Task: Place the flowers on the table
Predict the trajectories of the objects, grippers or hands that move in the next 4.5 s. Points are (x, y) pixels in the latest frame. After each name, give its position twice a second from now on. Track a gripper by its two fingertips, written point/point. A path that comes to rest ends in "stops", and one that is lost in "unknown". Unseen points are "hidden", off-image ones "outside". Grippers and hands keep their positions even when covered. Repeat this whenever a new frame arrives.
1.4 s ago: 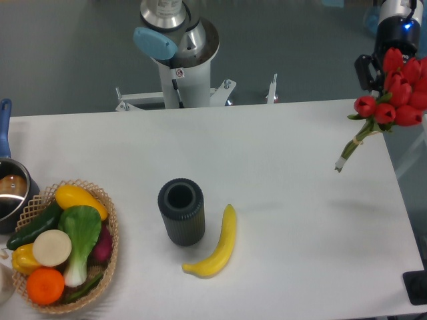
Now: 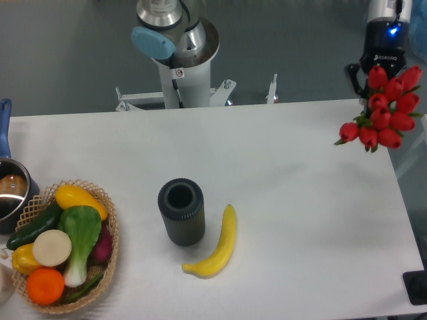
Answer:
red tulip bouquet: (382, 111) (351, 151) (328, 179) (318, 202) (309, 223) (306, 230) (305, 233) stops
gripper: (386, 118)/(367, 116) (360, 149)/(342, 147) (338, 175)/(322, 172) (326, 195)/(311, 191) (320, 222)/(305, 218) (316, 227)/(300, 222) (330, 229)/(293, 218) (356, 212)/(315, 204) (406, 164)/(362, 159) (410, 111)/(369, 103)

